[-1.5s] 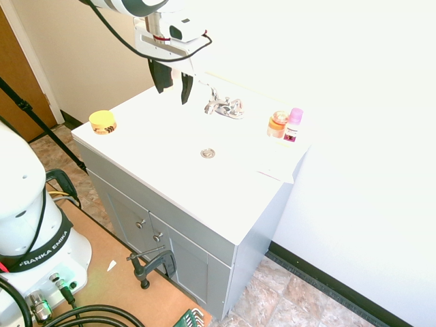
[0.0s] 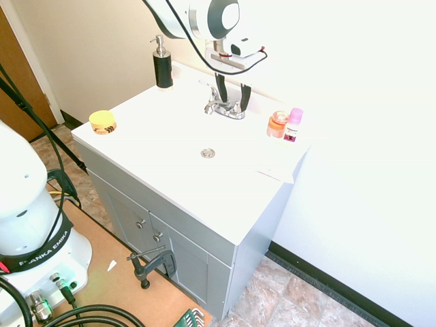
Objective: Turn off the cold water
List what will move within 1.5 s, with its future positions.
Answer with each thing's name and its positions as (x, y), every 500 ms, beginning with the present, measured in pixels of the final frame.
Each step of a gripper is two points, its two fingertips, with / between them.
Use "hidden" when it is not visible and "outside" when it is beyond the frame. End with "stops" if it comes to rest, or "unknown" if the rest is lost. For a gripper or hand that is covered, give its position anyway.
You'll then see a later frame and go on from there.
chrome cold water faucet handle: (233, 105) (237, 106) (240, 106) (243, 104)
gripper: (246, 103)/(230, 93) (252, 109)/(236, 99) (263, 109)/(247, 100) (266, 106)/(250, 97)

